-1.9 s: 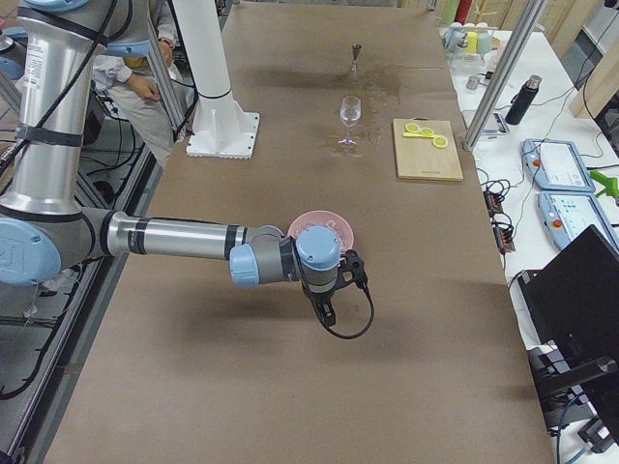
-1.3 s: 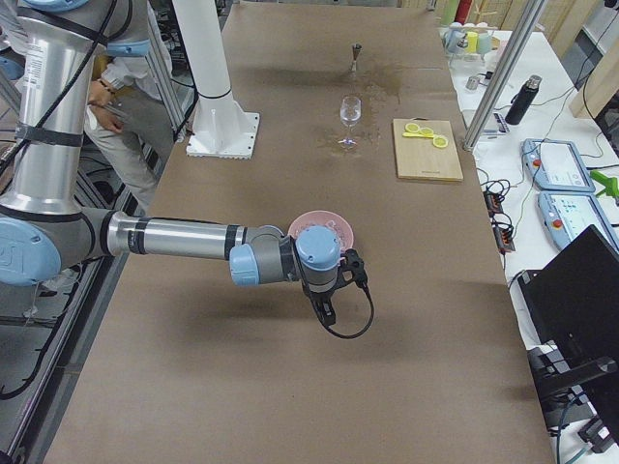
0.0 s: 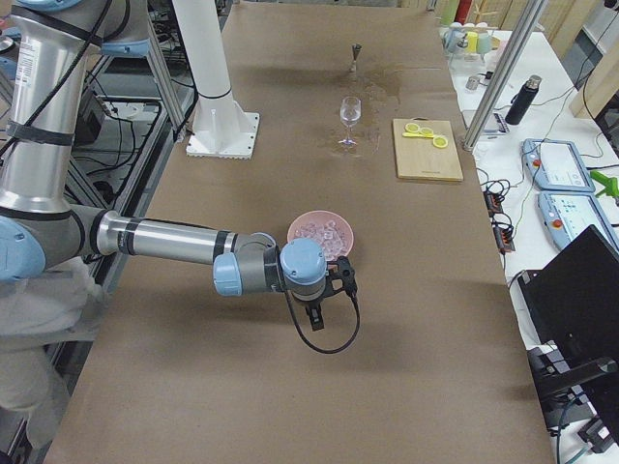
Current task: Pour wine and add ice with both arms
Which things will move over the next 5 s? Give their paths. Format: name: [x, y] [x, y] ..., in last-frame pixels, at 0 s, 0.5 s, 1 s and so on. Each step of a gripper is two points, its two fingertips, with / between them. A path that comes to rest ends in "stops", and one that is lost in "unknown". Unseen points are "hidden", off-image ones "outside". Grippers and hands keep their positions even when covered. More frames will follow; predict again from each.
robot's left gripper: outside/[336, 5] [342, 1]/[338, 6] [350, 11]/[346, 16] [357, 22]/[352, 28] [354, 36]/[350, 42] [352, 44]/[347, 50] [350, 50]/[345, 58] [351, 54]/[348, 63] [353, 61]/[351, 71] [355, 59]/[353, 68] [357, 58]/[355, 68]
robot's right gripper: [308, 288]/[317, 320] [315, 282]/[327, 314] [317, 281]/[328, 313] [320, 276]/[329, 308] [320, 275]/[330, 306] [319, 276]/[329, 307] [318, 279]/[328, 310] stops

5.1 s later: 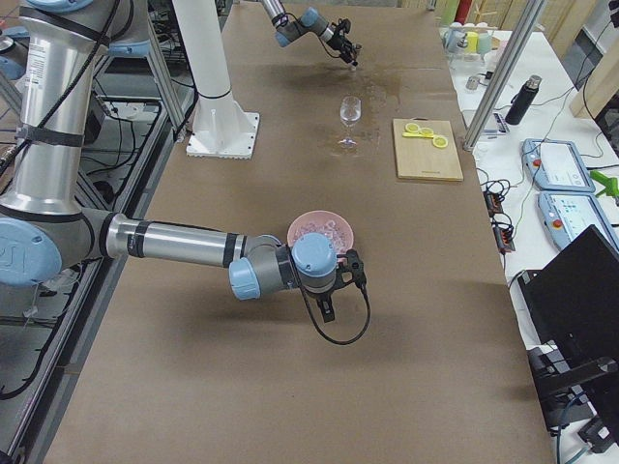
steel jigger: [355, 57] [355, 57] [356, 56] [358, 56] [360, 57] [363, 55] [367, 55] [368, 57] [368, 65] [363, 73] [359, 77]
robot's left gripper: [357, 59]/[356, 68] [358, 61]/[357, 68] [359, 64]/[358, 66] [361, 65]/[360, 67] [363, 66]/[362, 68] [366, 64]/[364, 65] [371, 65]/[369, 67] [372, 64]/[370, 66] [372, 73]/[370, 76] [365, 84]/[363, 88] [358, 91]/[356, 95]

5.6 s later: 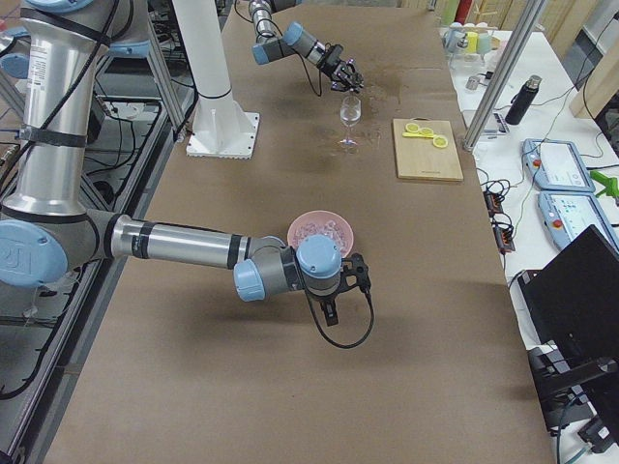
steel jigger: [355, 81] [355, 83] [356, 84] [356, 85] [359, 84] [361, 81] [363, 77] [364, 73] [369, 67] [373, 61] [379, 57]
robot's left gripper: [361, 92]/[358, 96] [362, 91]/[359, 96] [362, 91]/[359, 96] [364, 91]/[361, 95] [366, 91]/[363, 95] [369, 87]/[366, 91] [369, 86]/[366, 90] [368, 81]/[365, 85] [371, 74]/[368, 79] [377, 63]/[375, 68] [384, 66]/[383, 69]
robot's right gripper: [322, 285]/[331, 316] [322, 285]/[331, 317] [322, 285]/[331, 317] [322, 285]/[331, 317] [323, 285]/[331, 316] [323, 285]/[331, 316] [323, 284]/[332, 316] [324, 284]/[332, 315] [332, 277]/[341, 309] [347, 260]/[355, 292] [347, 227]/[352, 257]

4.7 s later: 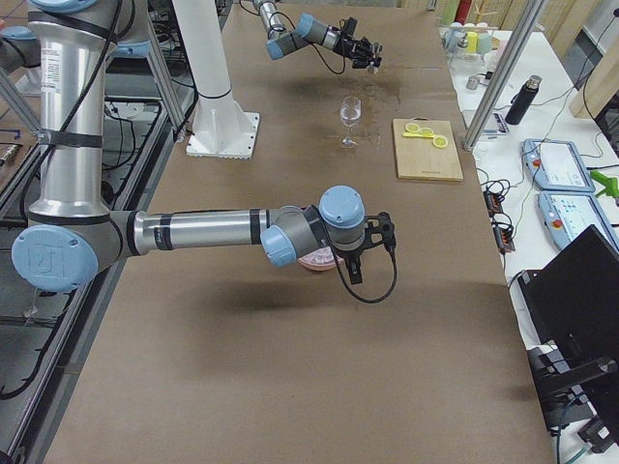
steel jigger: [375, 58] [382, 57] [388, 56] [390, 46] [386, 42] [384, 43] [383, 45] stops
robot's left gripper: [380, 65]/[378, 69] [387, 63]/[387, 66] [390, 64]/[390, 67] [392, 52]/[392, 55] [387, 49]/[387, 52] [387, 48]/[388, 51] [385, 49]/[386, 53] [382, 44]/[384, 55] [374, 41]/[374, 51] [372, 27]/[372, 34] [364, 15]/[362, 24]
robot's right gripper: [350, 247]/[356, 278] [343, 217]/[348, 245] [337, 213]/[341, 241] [333, 212]/[337, 239] [332, 212]/[337, 239] [332, 210]/[336, 237] [331, 209]/[336, 236] [331, 207]/[335, 234] [329, 208]/[333, 235] [329, 212]/[333, 239] [323, 219]/[327, 245]

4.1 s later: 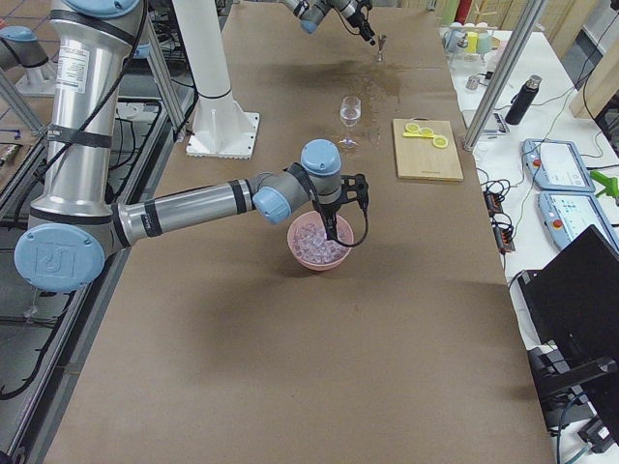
clear ice cube: [324, 248] [324, 248] [324, 248] [324, 248] [324, 248] [324, 248] [331, 224] [338, 196] [342, 157] [342, 111] [346, 102]
robot's left gripper: [373, 39]/[373, 47] [371, 22]/[371, 30] [359, 13]/[358, 22] [355, 12]/[353, 21] stops
robot's right gripper: [329, 209]/[333, 237] [329, 215]/[333, 241] [319, 221]/[323, 246] [315, 228]/[321, 251] [314, 233]/[319, 253] [317, 233]/[322, 252] [318, 236]/[320, 244] [326, 204]/[328, 212] [342, 143]/[343, 151] [342, 103]/[341, 110] [348, 97]/[347, 103]

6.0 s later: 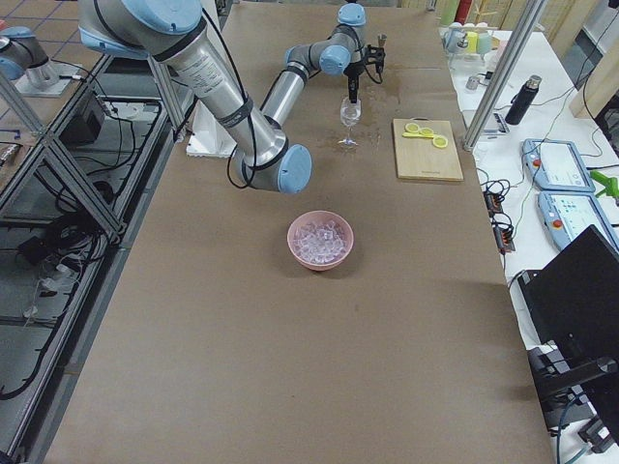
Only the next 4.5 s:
clear ice cube: [353, 102] [352, 108] [350, 114] stops
robot's left gripper: [354, 14]/[353, 22] [354, 13]/[352, 21] [351, 14]/[348, 22] [346, 11]/[341, 19] [347, 3]/[345, 10] outside/[347, 9] outside/[346, 6] [343, 1]/[341, 7] stops
robot's right gripper: [354, 92]/[354, 105] [360, 121]/[362, 142] [370, 212]/[379, 237] [362, 302]/[373, 335] [351, 320]/[361, 355] [354, 314]/[364, 348] [353, 306]/[362, 339] [353, 298]/[360, 330] [346, 298]/[352, 330] [345, 297]/[351, 330]

